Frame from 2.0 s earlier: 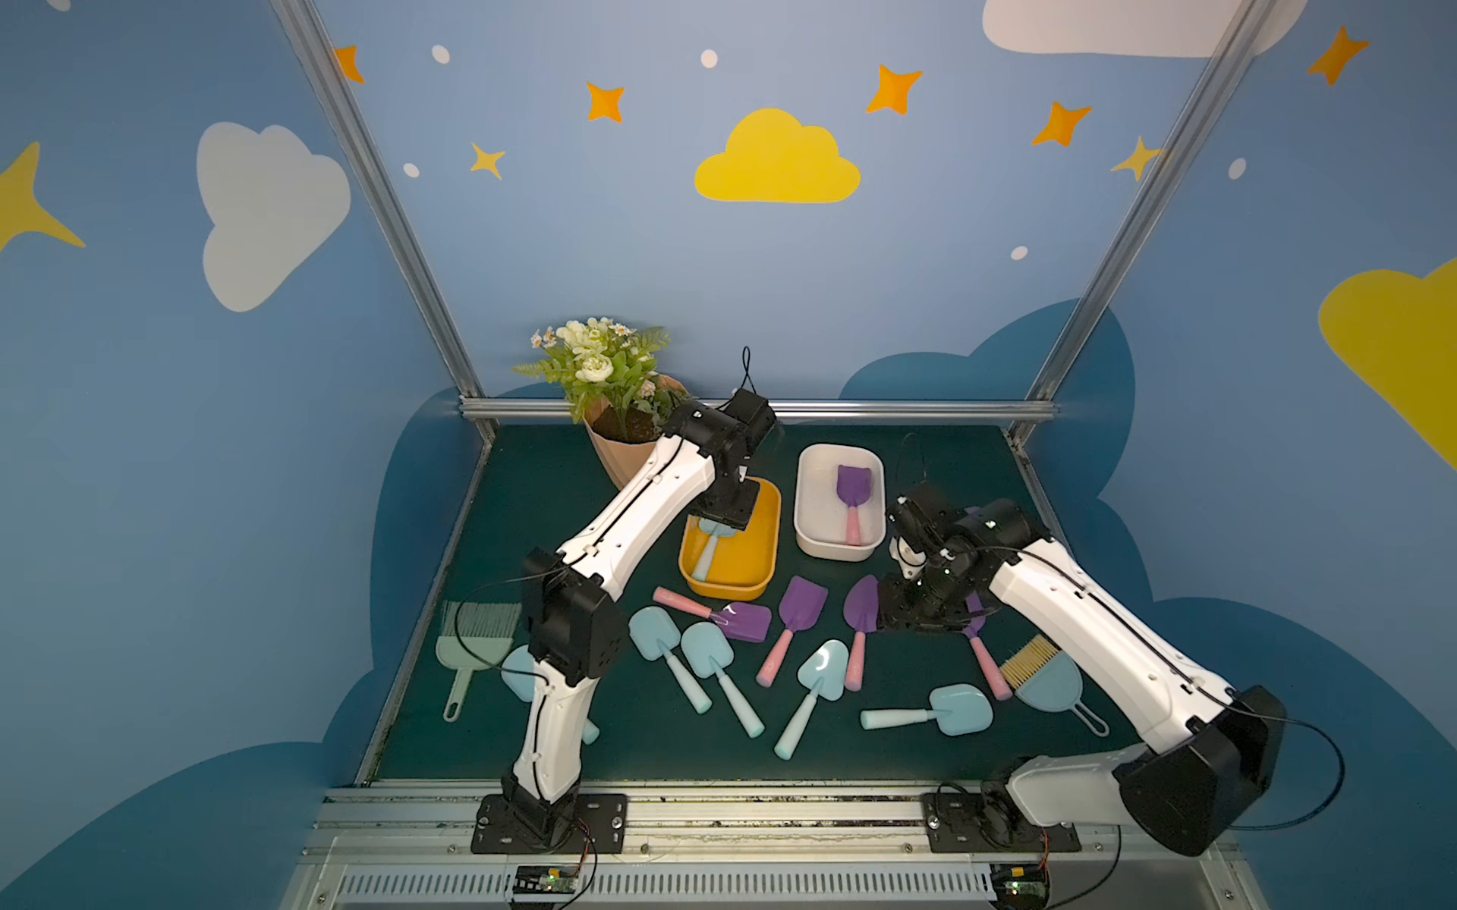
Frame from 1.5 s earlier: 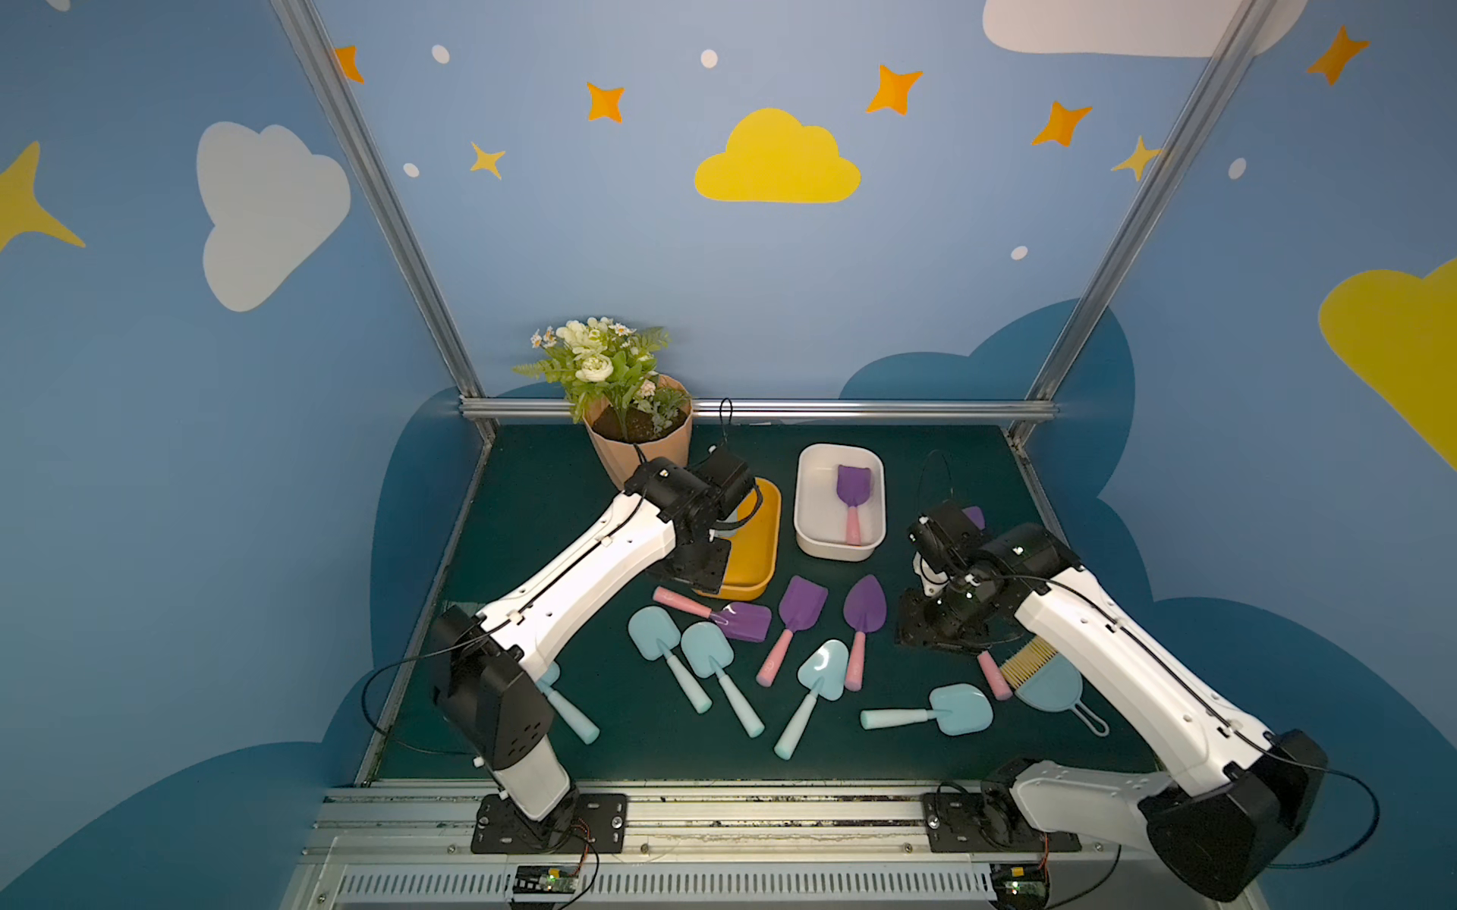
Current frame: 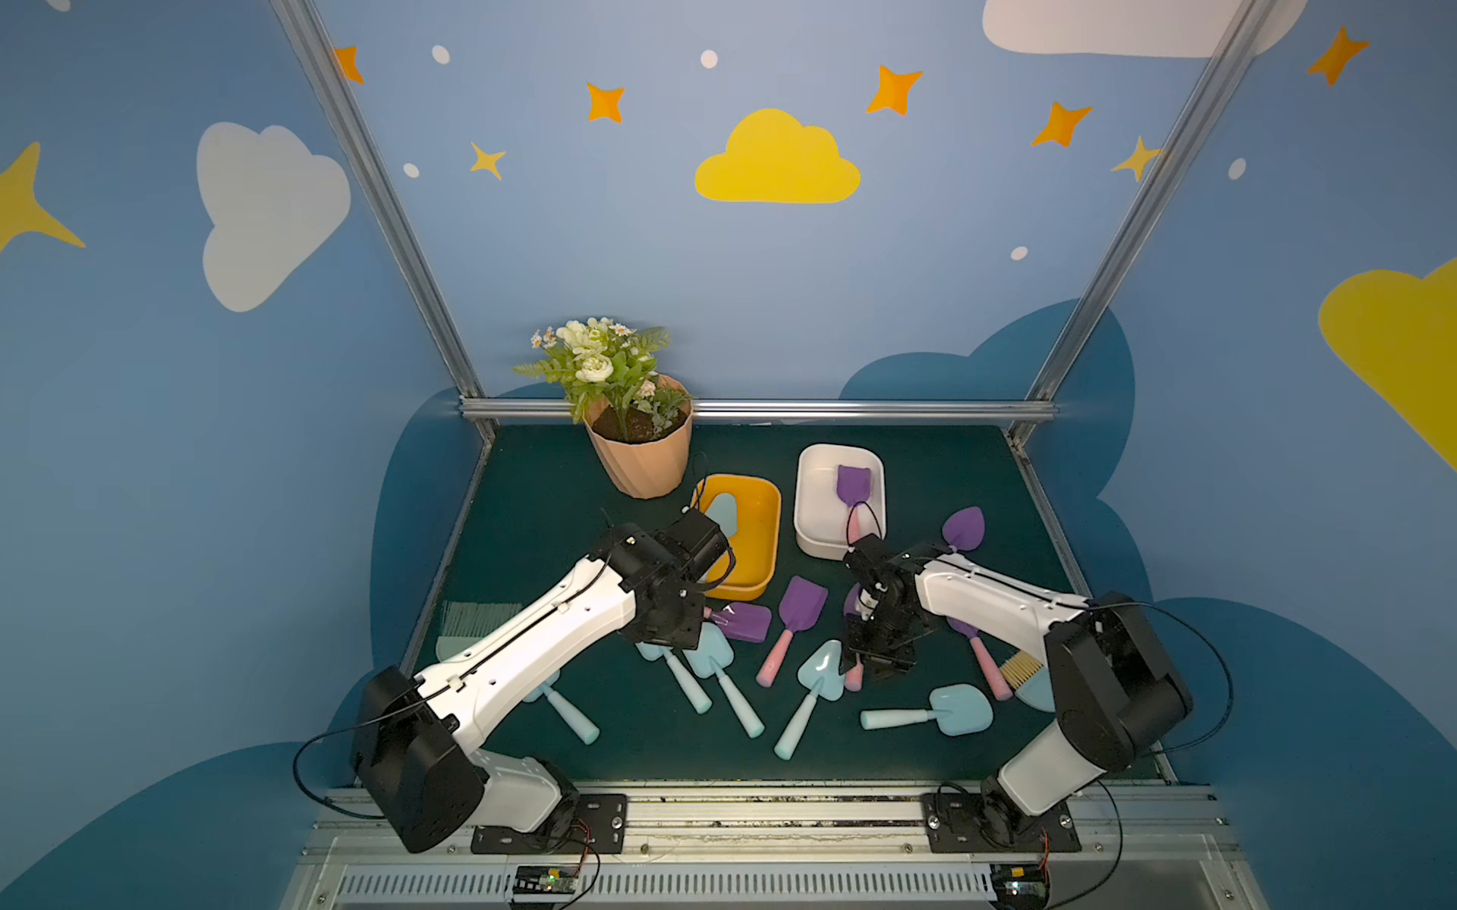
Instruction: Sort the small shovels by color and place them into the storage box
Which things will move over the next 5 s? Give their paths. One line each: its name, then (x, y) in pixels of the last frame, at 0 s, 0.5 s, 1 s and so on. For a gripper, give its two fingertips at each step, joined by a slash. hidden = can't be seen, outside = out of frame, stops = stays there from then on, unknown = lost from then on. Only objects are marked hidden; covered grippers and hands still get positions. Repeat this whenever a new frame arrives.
purple pointed shovel with pink handle: (863, 626) (861, 628) (864, 628) (865, 628) (867, 628) (872, 628) (875, 554) (879, 480) (859, 460) (839, 466) (826, 473)
robot's left gripper: (663, 635)/(690, 637) (663, 635)/(690, 637) (664, 636)/(691, 638) (664, 636)/(692, 638) (667, 636)/(693, 638) (669, 635)/(692, 637) (676, 629)/(696, 630) (681, 616)/(701, 617) (682, 601)/(702, 602) stops
robot's right gripper: (842, 672)/(871, 678) (845, 675)/(874, 681) (859, 676)/(887, 682) (863, 677)/(887, 682) (863, 678)/(877, 680) (870, 680)/(882, 682) (886, 647)/(899, 648) (878, 535)/(891, 536) (853, 510)/(865, 512) (835, 503)/(845, 505) (815, 514)/(825, 516)

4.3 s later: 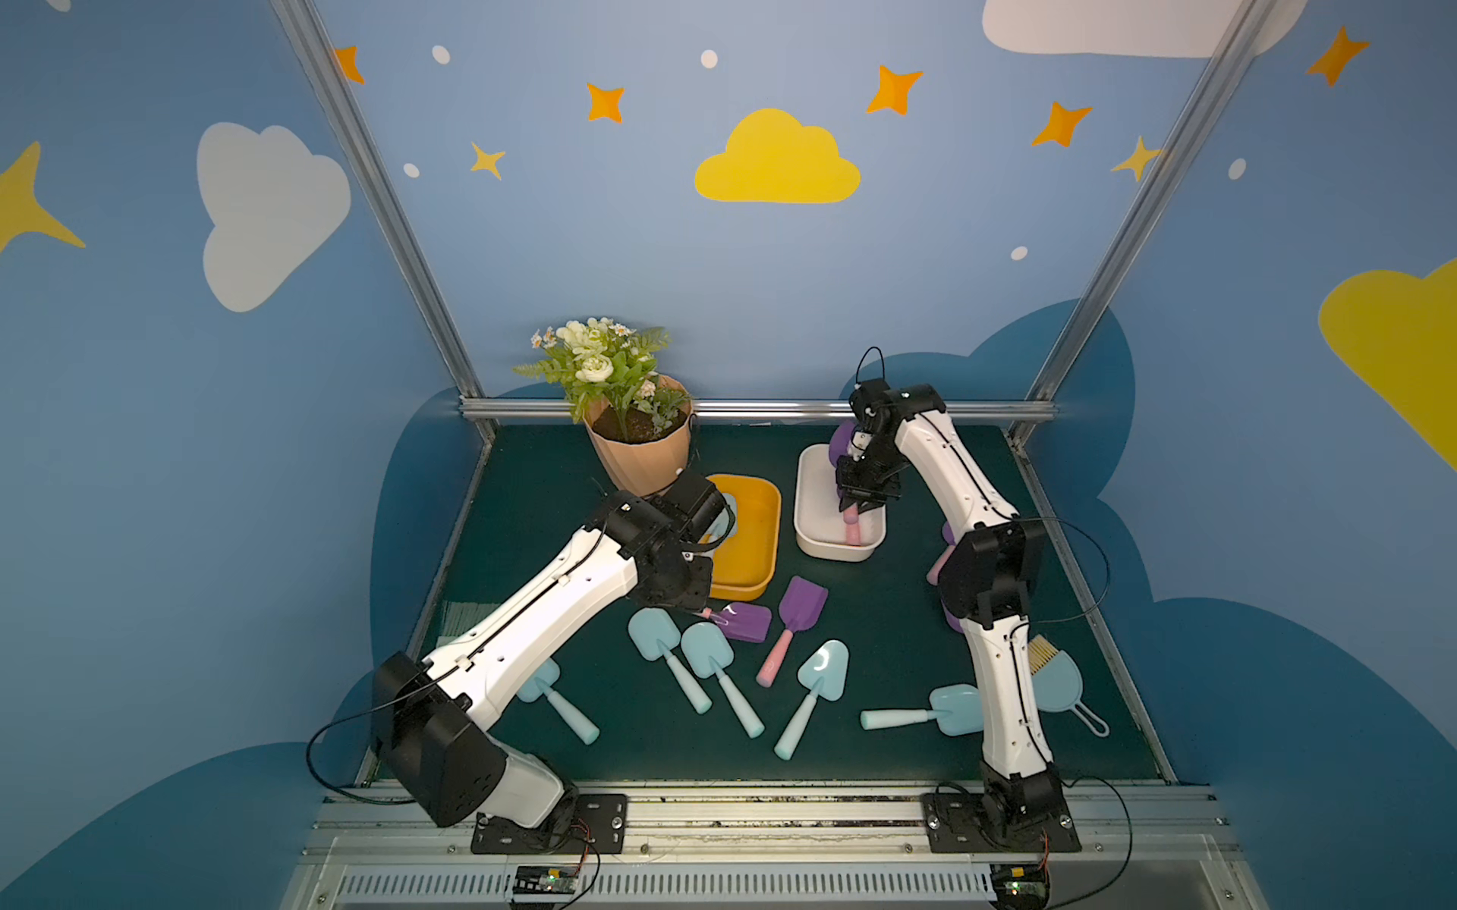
purple pointed shovel with pink handle: (847, 464) (826, 469) (824, 480) (819, 490) stops
robot's right gripper: (842, 510)/(852, 512) (820, 509)/(830, 511) (814, 518)/(825, 521) (808, 525)/(818, 527) (805, 527)/(815, 530) (804, 529)/(814, 532) (804, 529)/(813, 532) (803, 529)/(815, 533) (802, 528)/(818, 532) (819, 475)/(840, 480) (883, 508)/(908, 514)

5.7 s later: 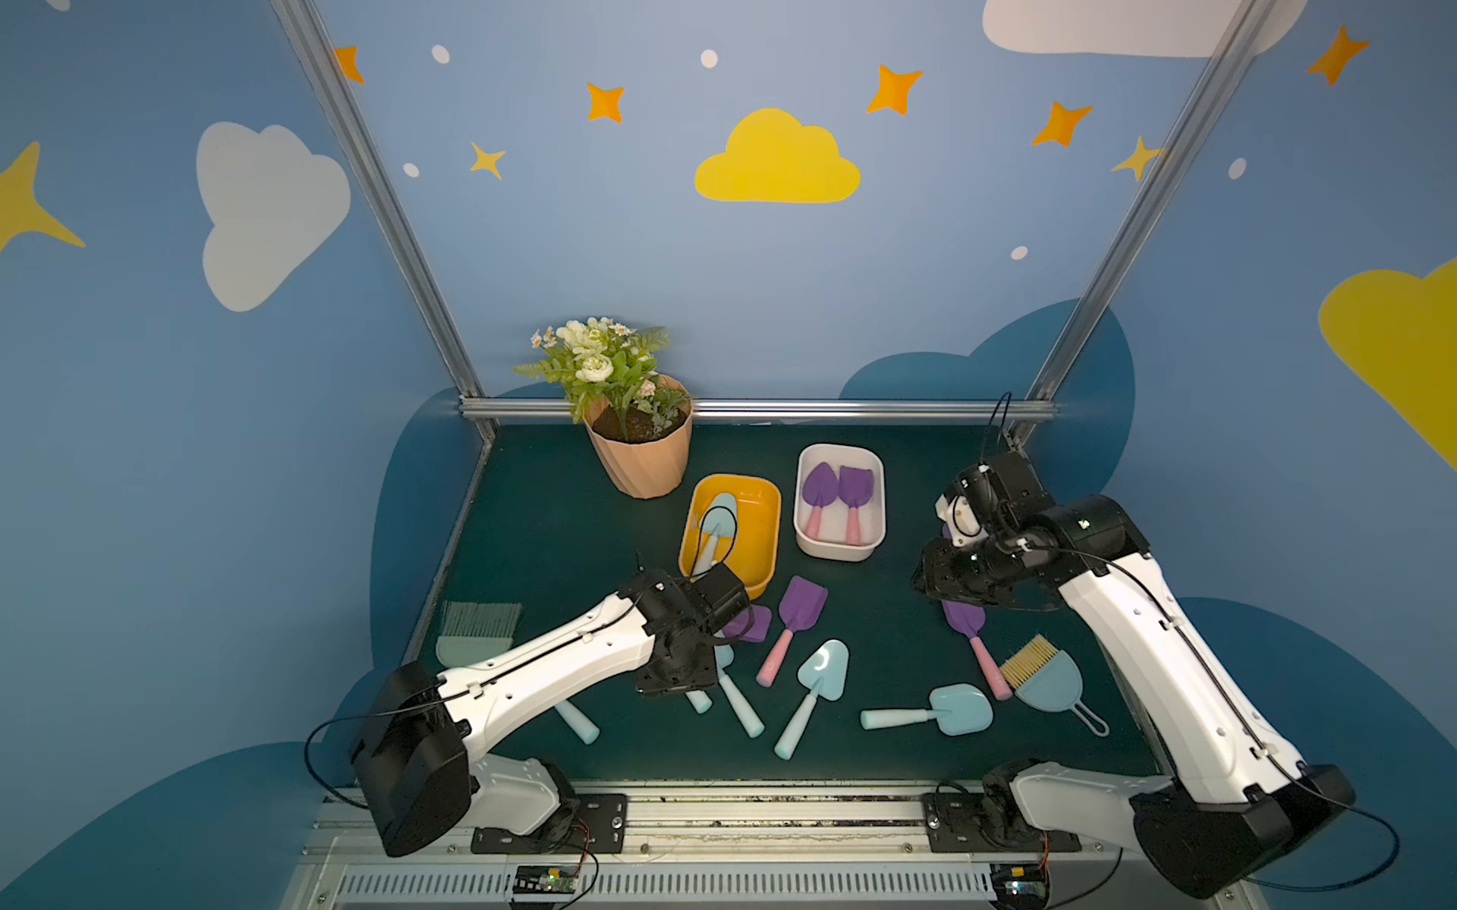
light blue rounded shovel: (665, 651) (665, 651) (666, 652) (673, 657) (674, 660) (677, 615) (681, 562) (721, 526) (749, 526) stops
robot's left gripper: (673, 688)/(700, 683) (694, 703)/(720, 692) (696, 707)/(718, 696) (689, 712)/(702, 706) (690, 713)/(694, 711) (672, 709)/(676, 707) (663, 643)/(667, 641) (722, 573)/(726, 574) stops

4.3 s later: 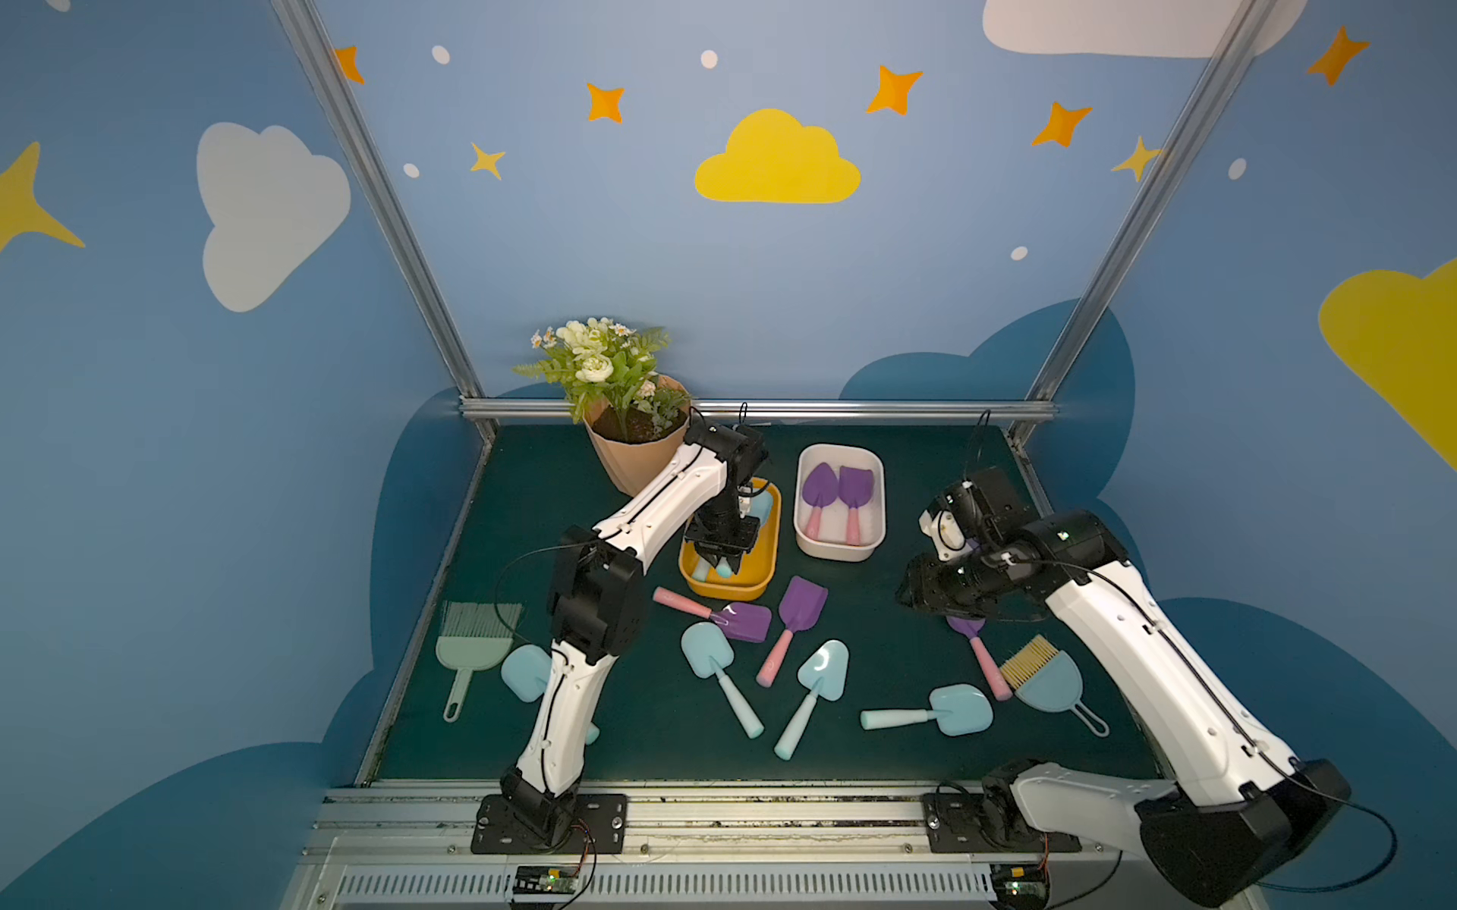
robot's left gripper: (731, 569)/(734, 569) (731, 572)/(734, 572) (735, 571)/(738, 571) (736, 576)/(739, 576) (737, 578)/(740, 579) (741, 579)/(745, 579) (744, 585)/(752, 586) (741, 584)/(754, 585) (741, 545)/(764, 547) (710, 567)/(737, 568) (677, 611)/(705, 611)
robot's right gripper: (898, 599)/(926, 603) (900, 599)/(929, 604) (904, 601)/(933, 605) (905, 600)/(935, 604) (907, 601)/(936, 605) (907, 602)/(936, 607) (907, 602)/(938, 607) (907, 602)/(937, 607) (908, 602)/(938, 607) (917, 616)/(948, 625) (905, 652)/(937, 669)

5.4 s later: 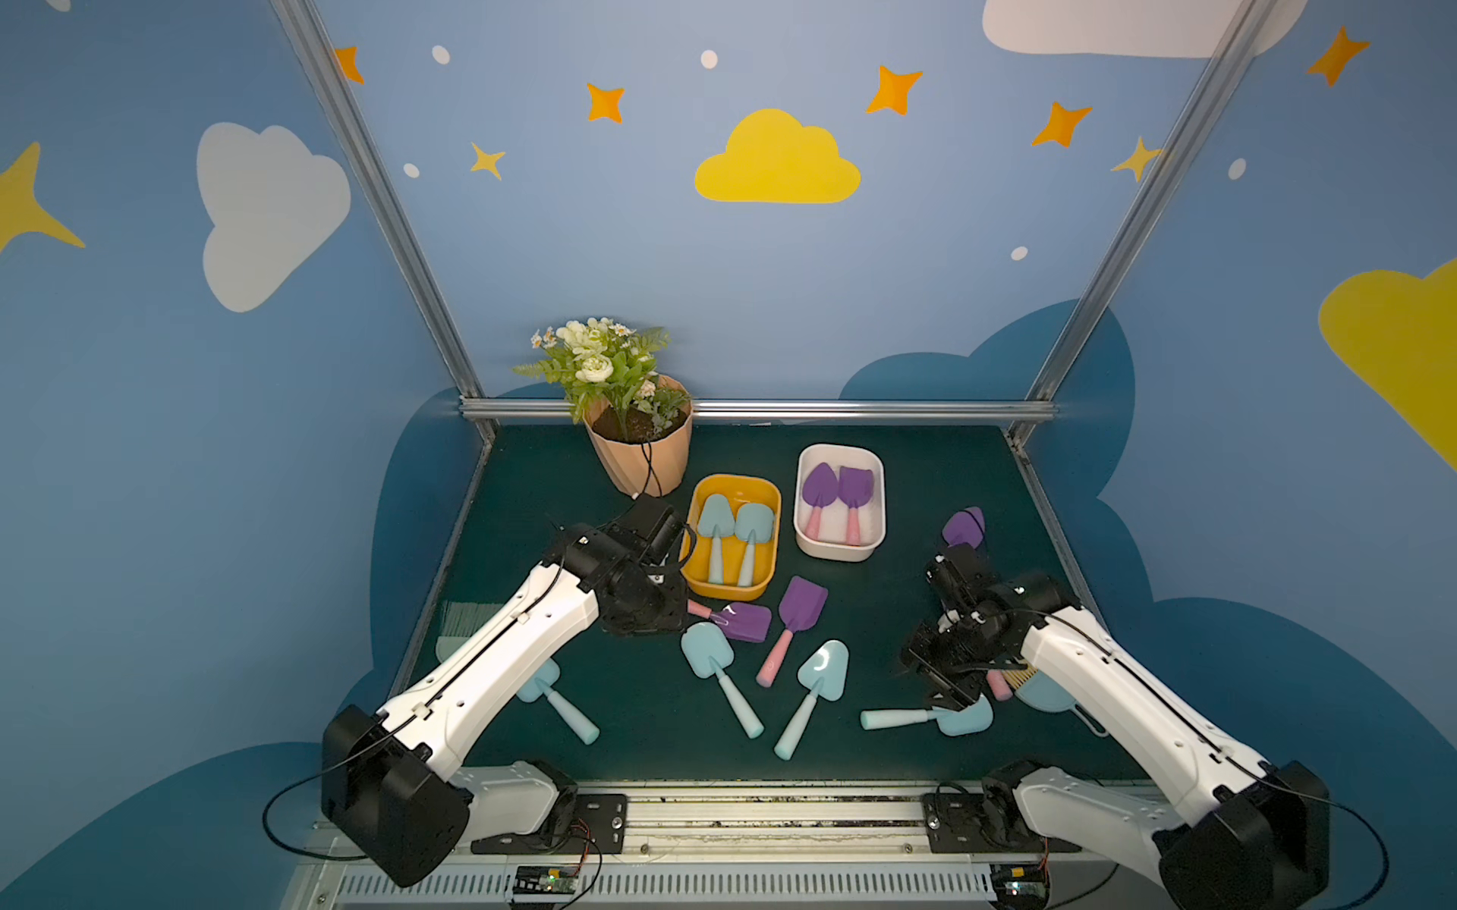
light blue square shovel: (936, 712) (936, 712) (936, 712) (936, 712) (936, 713) (929, 705) (906, 680) (843, 624) (801, 580) (759, 536) (740, 523)
robot's right gripper: (893, 673)/(923, 698) (882, 682)/(909, 716) (869, 686)/(892, 722) (859, 698)/(881, 734) (866, 717)/(882, 744) (873, 725)/(881, 738) (866, 702)/(876, 713) (825, 649)/(839, 650) (763, 601)/(776, 600) (743, 575)/(755, 576) (731, 570)/(743, 572)

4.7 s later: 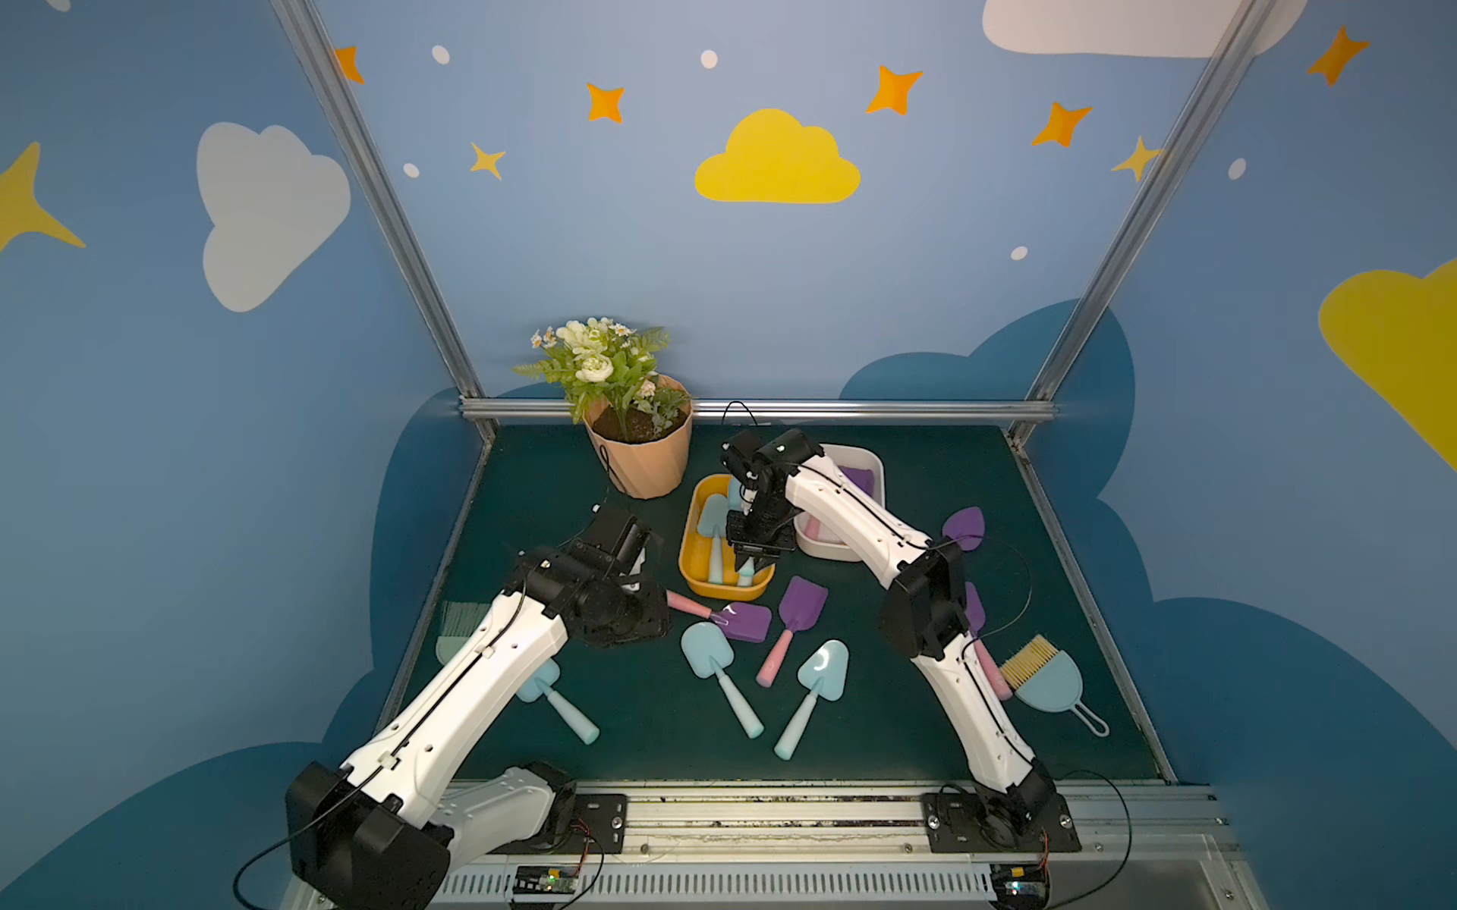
robot's left gripper: (646, 630)/(673, 624) (644, 634)/(672, 628) (644, 638)/(671, 631) (642, 640)/(670, 633) (641, 641)/(668, 634) (640, 640)/(668, 633) (639, 640)/(667, 633) (608, 648)/(637, 636) (573, 705)/(601, 685) (572, 740)/(592, 715) (580, 753)/(597, 729)
robot's right gripper: (737, 570)/(749, 571) (728, 569)/(740, 571) (730, 572)/(741, 574) (727, 570)/(738, 573) (726, 571)/(737, 574) (725, 571)/(739, 574) (726, 569)/(742, 572) (749, 539)/(767, 542) (815, 572)/(834, 573) (827, 596)/(847, 597) (830, 593)/(849, 594)

